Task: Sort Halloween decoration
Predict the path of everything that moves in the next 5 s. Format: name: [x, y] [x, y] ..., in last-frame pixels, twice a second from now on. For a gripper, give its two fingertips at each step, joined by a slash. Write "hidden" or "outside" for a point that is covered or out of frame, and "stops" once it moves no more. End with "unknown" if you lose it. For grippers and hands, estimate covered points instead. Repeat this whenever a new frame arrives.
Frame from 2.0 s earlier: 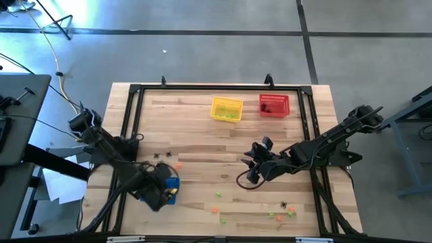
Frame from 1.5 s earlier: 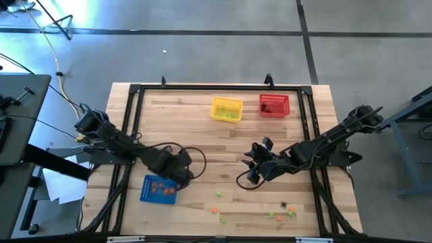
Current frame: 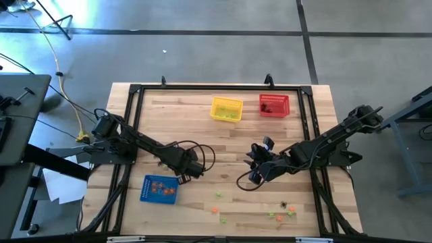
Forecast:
robot's left gripper: [178, 159]/[180, 166] [175, 161]/[177, 167] [175, 162]/[177, 166] [181, 163]/[181, 163] [193, 166]/[193, 166] [194, 177]/[194, 177] [164, 194]/[164, 194] [152, 194]/[152, 194] [158, 192]/[158, 192] [159, 189]/[160, 190] [166, 182]/[168, 185]

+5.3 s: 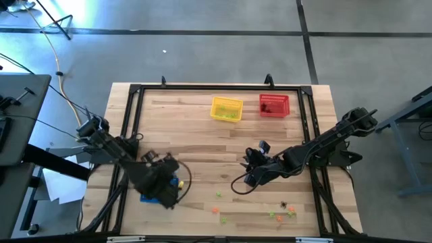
robot's left gripper: [166, 167]/[168, 170] [165, 148]/[167, 151] [162, 153]/[165, 156] [165, 152]/[167, 155] [168, 151]/[170, 153] [168, 154]/[170, 156] [171, 156]/[172, 156] [197, 146]/[197, 146] [226, 120]/[226, 120] [258, 104]/[258, 104] [264, 99]/[264, 99]
robot's right gripper: [240, 164]/[243, 158] [241, 164]/[243, 158] [241, 163]/[243, 158] [241, 163]/[244, 158] [241, 163]/[244, 158] [241, 163]/[244, 158] [243, 163]/[245, 158] [244, 162]/[246, 157] [249, 164]/[253, 160] [266, 160]/[270, 156] [272, 157]/[277, 153]

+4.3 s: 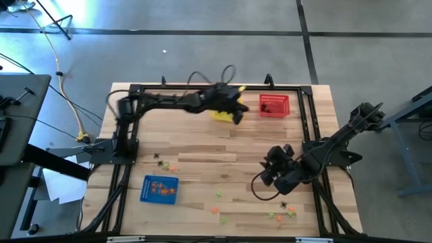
robot's left gripper: [248, 109]/[248, 109] [266, 100]/[266, 100] [264, 102]/[264, 102] [265, 103]/[266, 103] [268, 103]/[270, 107] [269, 101]/[270, 107] stops
robot's right gripper: [260, 163]/[264, 159] [272, 157]/[276, 153] stops

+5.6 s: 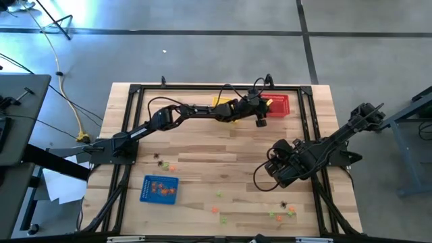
robot's left gripper: [270, 100]/[271, 108] [268, 102]/[268, 103] [272, 100]/[273, 103] [271, 93]/[274, 96] [273, 97]/[275, 98] [272, 97]/[275, 99] [272, 98]/[274, 101] [271, 99]/[273, 102] [273, 103]/[274, 106] stops
robot's right gripper: [271, 155]/[275, 151] [271, 155]/[275, 151] [271, 155]/[275, 151] [270, 156]/[275, 152] [270, 156]/[274, 152] [272, 157]/[276, 153] [269, 160]/[273, 156] [265, 152]/[269, 148] [278, 137]/[283, 134] [292, 114]/[297, 111] [293, 103]/[299, 101]

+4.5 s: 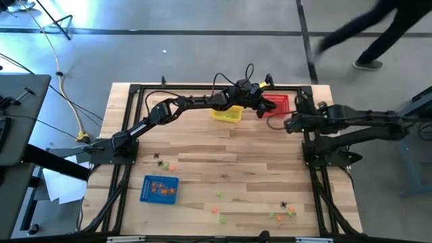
robot's right gripper: [292, 114]/[297, 111] [293, 103]/[299, 101] [285, 99]/[290, 97] [281, 94]/[286, 92] [282, 105]/[286, 103] [278, 105]/[281, 104] [279, 104]/[279, 103] [280, 102]/[280, 102] [280, 102]/[280, 102] [276, 102]/[279, 100] [272, 100]/[276, 98]

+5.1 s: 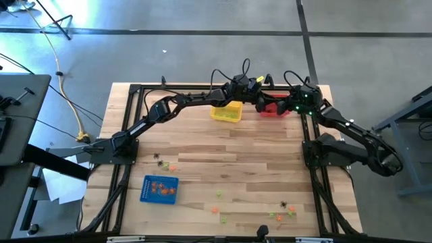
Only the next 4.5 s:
robot's left gripper: [273, 99]/[275, 102] [272, 98]/[274, 101] [272, 99]/[274, 102] [272, 100]/[274, 103] [272, 103]/[273, 106] [256, 133]/[255, 137] [217, 151]/[216, 157] [187, 162]/[189, 170] [181, 169]/[183, 176] [184, 173]/[187, 180]
robot's right gripper: [273, 99]/[275, 98] [276, 101]/[276, 101] [279, 106]/[279, 106] [279, 106]/[280, 106] [278, 107]/[283, 105] [275, 129]/[277, 128] [272, 147]/[274, 146] [270, 179]/[272, 177] [281, 204]/[285, 200] [283, 207]/[286, 203]

